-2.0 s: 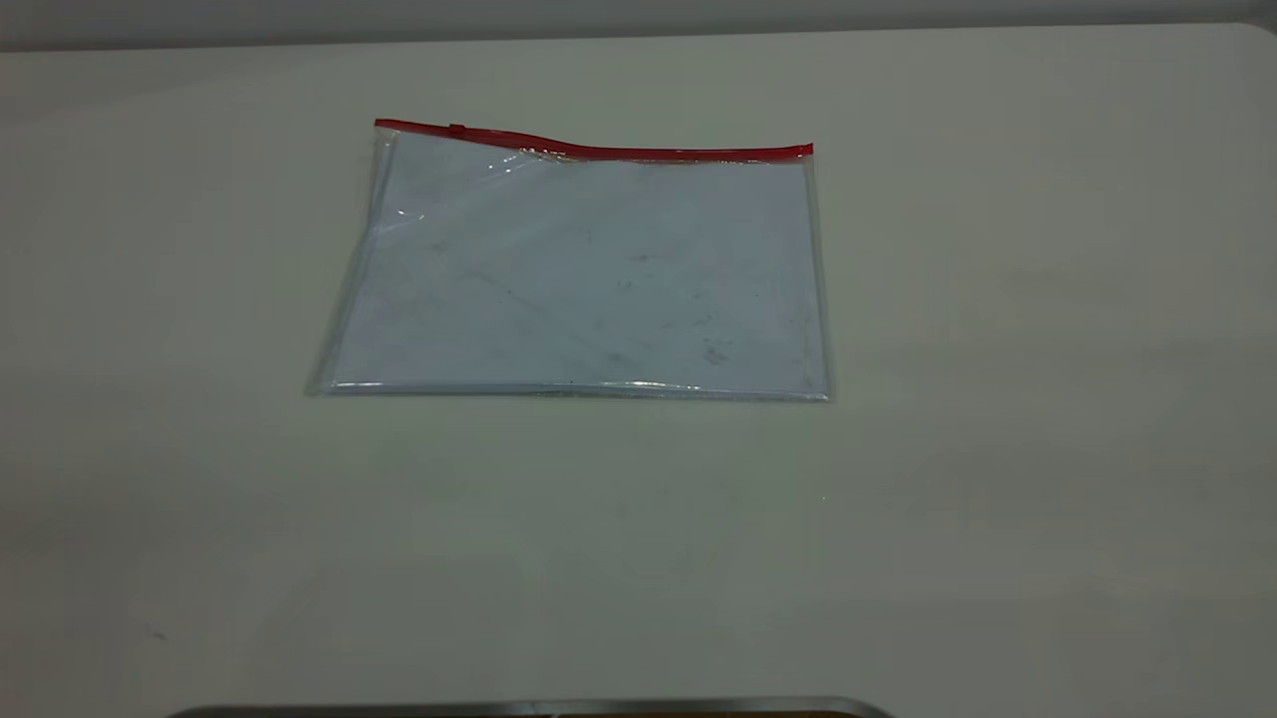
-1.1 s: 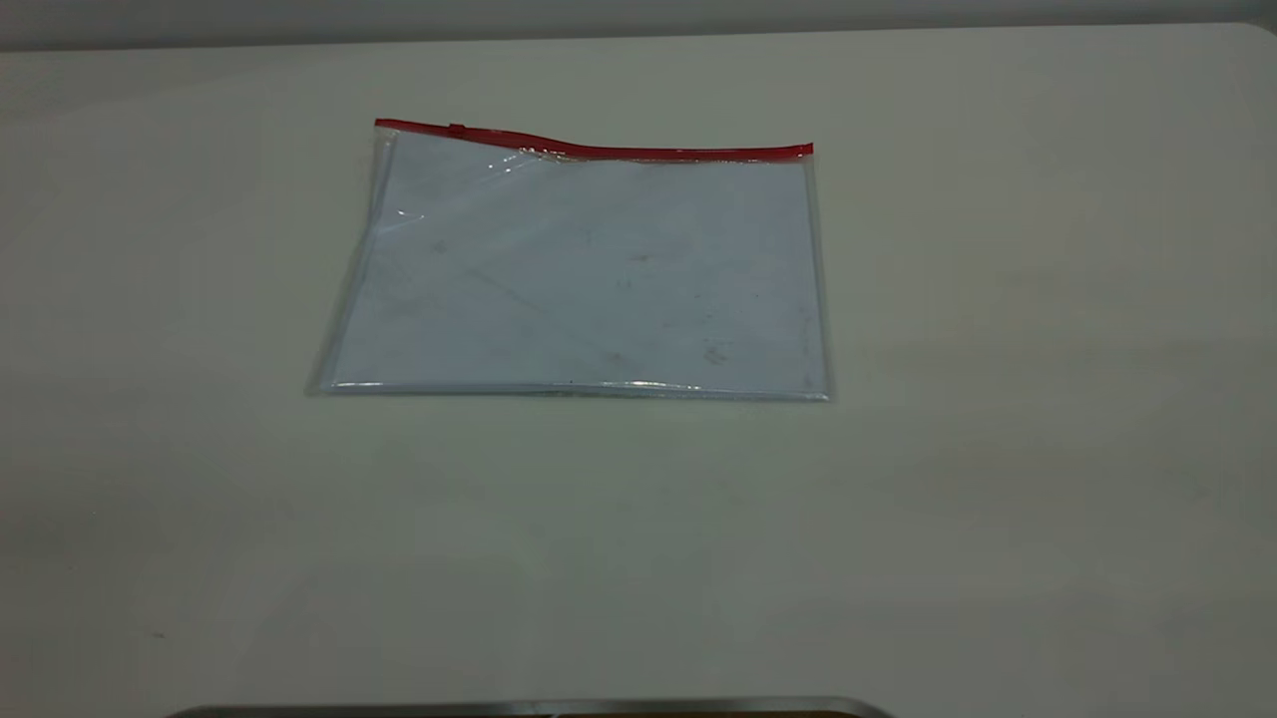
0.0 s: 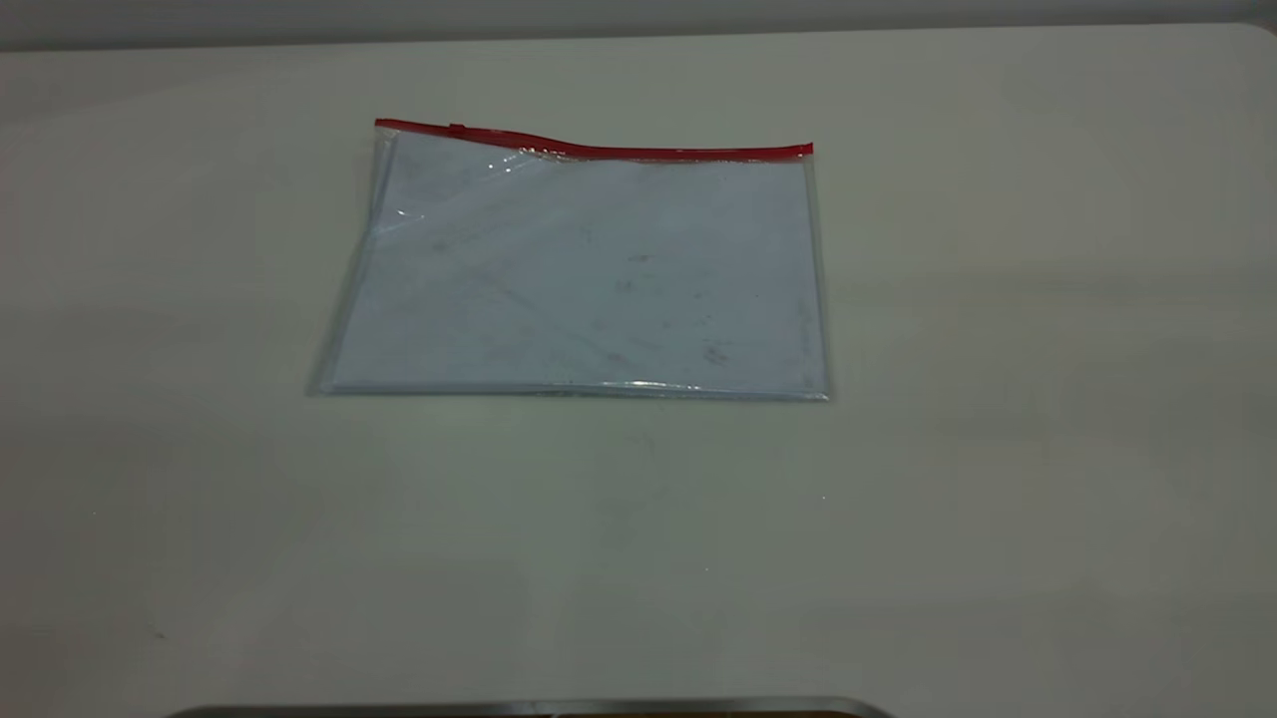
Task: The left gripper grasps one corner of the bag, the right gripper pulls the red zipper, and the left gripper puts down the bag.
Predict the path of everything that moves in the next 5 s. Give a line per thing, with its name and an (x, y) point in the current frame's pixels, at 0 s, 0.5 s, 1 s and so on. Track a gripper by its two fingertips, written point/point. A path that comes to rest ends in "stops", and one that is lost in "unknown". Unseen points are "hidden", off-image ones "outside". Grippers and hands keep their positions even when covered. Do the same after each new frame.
clear plastic bag with red zipper: (583, 271) (583, 271) (583, 271) (583, 271) (583, 271) (583, 269) (590, 278) (630, 338) (639, 370) (648, 358) (651, 355)
robot's left gripper: outside outside outside (205, 81)/(266, 82) (351, 145)/(393, 139) (404, 162)/(436, 153) (422, 160)/(426, 159) (441, 239)/(442, 239) (472, 224)/(472, 226) (493, 197)/(493, 199) (498, 187)/(498, 190)
robot's right gripper: outside outside outside (748, 24)/(796, 20) (738, 34)/(786, 32) (738, 34)/(786, 32) (694, 3)/(739, 2) (567, 72)/(593, 70) (512, 160)/(535, 153) (523, 135)/(547, 127) (529, 147)/(553, 140)

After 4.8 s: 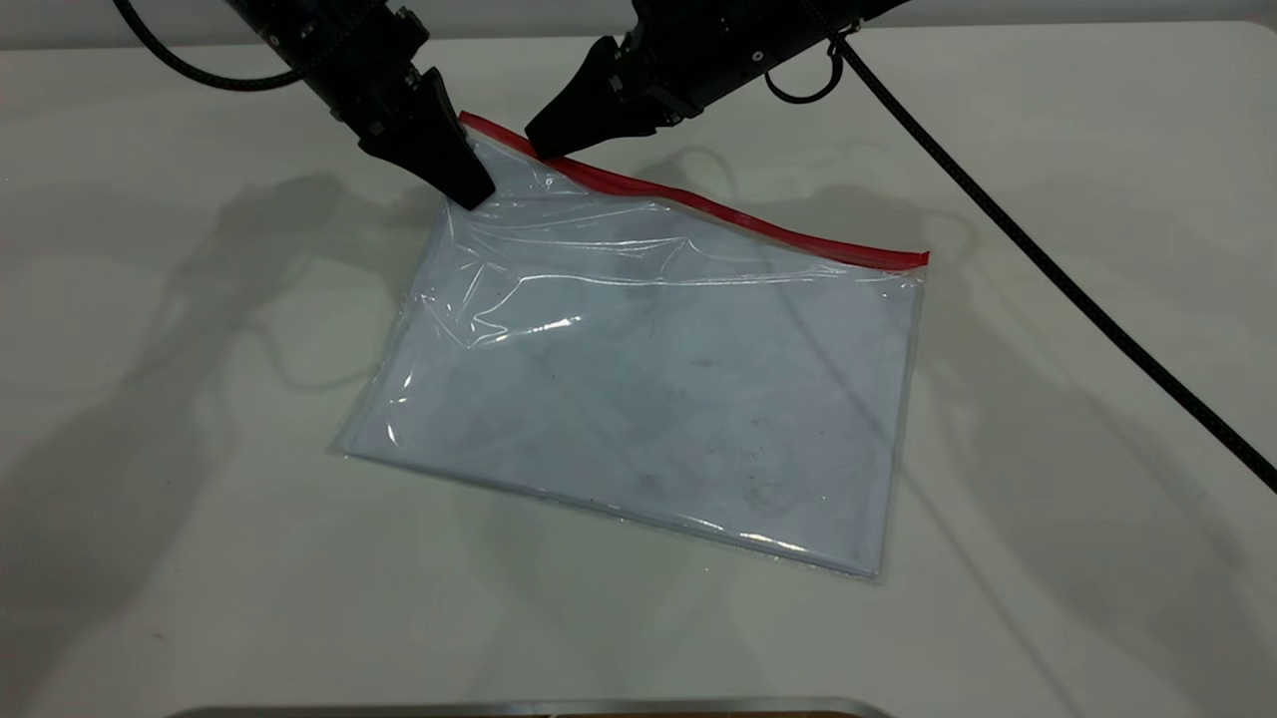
clear plastic bag with red zipper: (651, 357) (652, 351) (654, 347) (653, 347) (605, 315) (584, 308) (614, 349) (644, 391) (623, 336) (603, 305) (594, 304)
robot's left gripper: (495, 196)/(495, 198) (500, 183)/(500, 185) (510, 175)/(510, 177) (504, 175)/(504, 178) (499, 85)/(499, 86) (514, 46)/(514, 47) outside outside (462, 76)/(465, 75) (469, 92)/(477, 92) (494, 125)/(495, 130)
robot's right gripper: (529, 145)/(553, 137) (519, 142)/(545, 139) (533, 147)/(536, 146) (534, 147)/(535, 146) (566, 99)/(568, 98) (603, 117)/(604, 117) (654, 152)/(656, 151) (736, 234)/(738, 232) (626, 82)/(627, 81) (557, 116)/(558, 114) (552, 110)/(553, 109)

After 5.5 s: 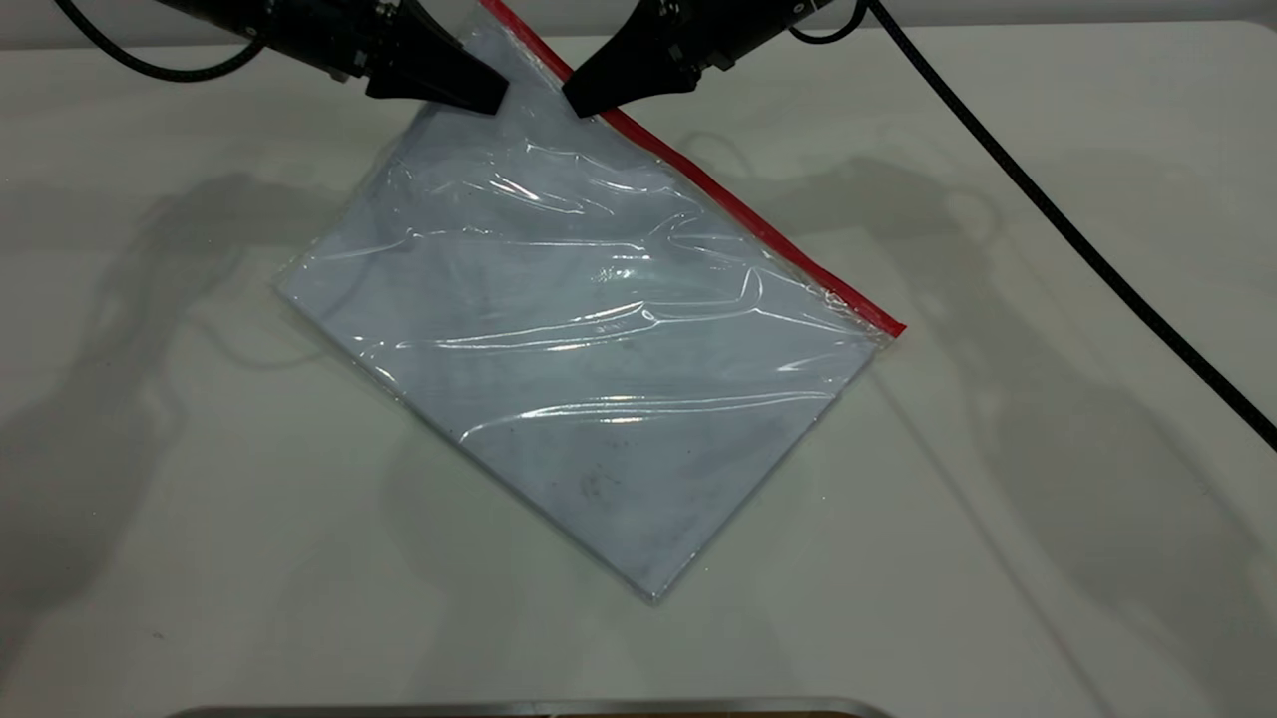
clear plastic bag with red zipper: (585, 303) (539, 262) (542, 203) (549, 177) (578, 243) (600, 298) (605, 309) (611, 319) stops
robot's left gripper: (511, 88)/(511, 89) (525, 28)/(525, 30) outside outside (504, 29)/(506, 28) (477, 7)/outside outside outside outside outside outside
robot's right gripper: (568, 109)/(569, 108) (617, 132)/(618, 130) (736, 186)/(737, 184) (841, 227)/(843, 224) (830, 186)/(840, 178) outside outside outside outside outside outside

